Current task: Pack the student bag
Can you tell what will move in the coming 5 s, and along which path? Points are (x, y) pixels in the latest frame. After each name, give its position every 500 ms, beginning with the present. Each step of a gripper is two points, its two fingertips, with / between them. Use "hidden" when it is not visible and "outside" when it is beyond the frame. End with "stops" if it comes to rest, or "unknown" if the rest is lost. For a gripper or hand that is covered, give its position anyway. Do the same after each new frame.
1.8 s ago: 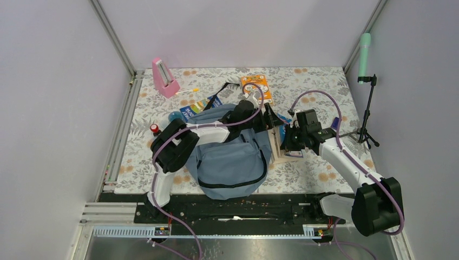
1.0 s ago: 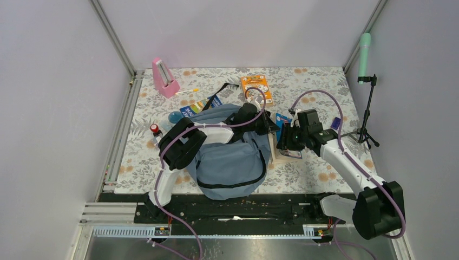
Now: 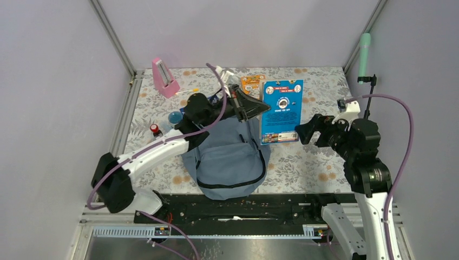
blue paperback book: (281, 112) (266, 118) (266, 122) (267, 123) (273, 124) (286, 138) (288, 141) stops
robot's left gripper: (270, 104)/(270, 105) (254, 113)/(254, 113) (252, 116)/(252, 116) (252, 115)/(252, 116) (242, 109)/(248, 125) (231, 155)/(239, 173) (233, 175)/(237, 190) (235, 179)/(237, 187) stops
robot's right gripper: (296, 126)/(315, 125) (281, 126)/(292, 118) (275, 126)/(280, 118) (266, 126)/(267, 124) (271, 126)/(273, 124) (285, 138)/(289, 138) (287, 144)/(291, 144) stops

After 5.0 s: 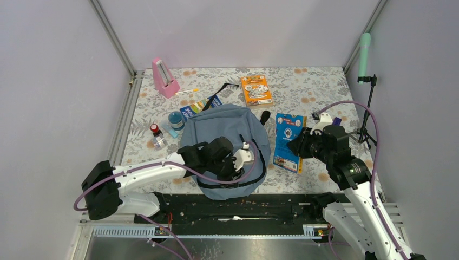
blue paperback book: (290, 143) (290, 142) (288, 145) (285, 149) (264, 165) (255, 169) (249, 168) (245, 167) (239, 150) stops
robot's left gripper: (236, 180)/(238, 186) (236, 181)/(238, 187) (238, 173)/(238, 173) (229, 134)/(229, 134) (227, 121)/(227, 121) (230, 124)/(230, 125) (232, 127)/(232, 127) stops
robot's right gripper: (288, 144)/(291, 144) (288, 144)/(292, 144) (289, 144)/(293, 144) (284, 150)/(287, 150) (265, 167)/(267, 168) (249, 171)/(251, 172) (249, 166)/(251, 168) (246, 167)/(248, 169) (239, 146)/(240, 148) (235, 146)/(237, 148) (233, 146)/(245, 149)

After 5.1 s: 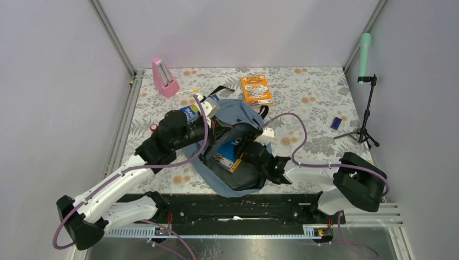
blue paperback book: (237, 149) (238, 152) (238, 155) hidden hidden (237, 162) stops
robot's left gripper: (232, 127)/(233, 127) (231, 124)/(231, 124) (232, 125)/(233, 125) (239, 163)/(239, 163) (235, 167)/(235, 168) (229, 168)/(229, 168) (225, 168)/(225, 168) (223, 166)/(224, 166) (230, 165)/(230, 165) stops
robot's right gripper: (235, 146)/(247, 149) (247, 147)/(262, 146) (272, 143)/(291, 142) (271, 137)/(291, 136) (249, 111)/(267, 108) (245, 102)/(260, 100) (247, 106)/(262, 104) (247, 106)/(261, 102) (255, 105)/(258, 104) (262, 108)/(262, 108) (272, 129)/(272, 129)

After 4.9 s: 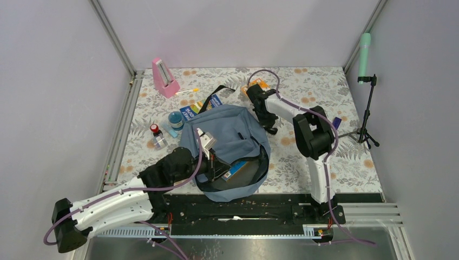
orange paperback book: (258, 94) (259, 98) (259, 98) (261, 97) (276, 114) (292, 134) (296, 142) stops
robot's left gripper: (231, 166)/(231, 166) (228, 165)/(228, 166) (226, 165)/(226, 165) (226, 164)/(226, 165) (226, 164)/(226, 164) (224, 165)/(224, 165) (229, 155)/(229, 155) (224, 147)/(224, 147) stops
robot's right gripper: (271, 127)/(271, 127) (262, 115)/(273, 109) (259, 113)/(269, 105) (268, 109)/(268, 109) (275, 119)/(275, 119) (290, 151)/(290, 151) (284, 154)/(299, 151) (282, 158)/(300, 156) (287, 158)/(299, 156) (290, 155)/(294, 154) (290, 146)/(290, 146)

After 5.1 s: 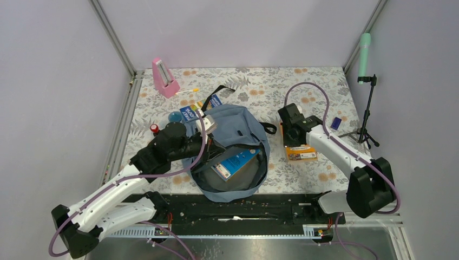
orange paperback book: (298, 141) (298, 141) (299, 141) (301, 141) (291, 139) (286, 140) (287, 141) (288, 142) (289, 143) (289, 140) (281, 123)
robot's left gripper: (226, 149)/(226, 149) (228, 148)/(228, 149) (228, 147)/(228, 148) (227, 147)/(228, 148) (228, 136)/(238, 148) (260, 138)/(271, 137) (277, 139)/(287, 135) (283, 138)/(288, 136) (283, 142)/(284, 141) (285, 139)/(286, 139) (280, 116)/(281, 116)
robot's right gripper: (290, 145)/(290, 145) (284, 154)/(301, 153) (288, 161)/(301, 158) (295, 157)/(295, 157) (291, 148)/(291, 148) (288, 152)/(288, 152) (286, 153)/(286, 153) (285, 153)/(285, 153) (278, 153)/(294, 152) (291, 147)/(312, 148) (302, 132)/(323, 133)

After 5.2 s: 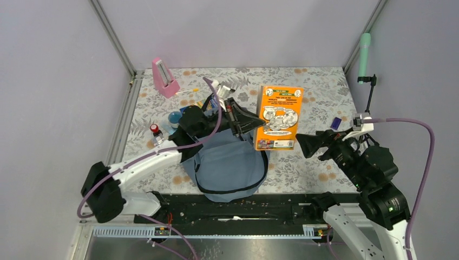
orange paperback book: (278, 118) (270, 124) (266, 127) (263, 131) (271, 134) (283, 136) (292, 138) stops
robot's left gripper: (265, 119)/(266, 121) (246, 128)/(246, 130) (243, 132)/(243, 134) (244, 133)/(244, 135) (245, 132)/(245, 136) (234, 140)/(242, 152) (241, 174)/(249, 188) (244, 180)/(250, 190) (242, 179)/(248, 190) (244, 181)/(246, 185) (247, 176)/(247, 176)
robot's right gripper: (297, 133)/(315, 131) (281, 134)/(291, 124) (268, 136)/(272, 126) (264, 137)/(264, 130) (265, 135)/(265, 133) (279, 134)/(282, 134) (291, 137)/(295, 138) stops

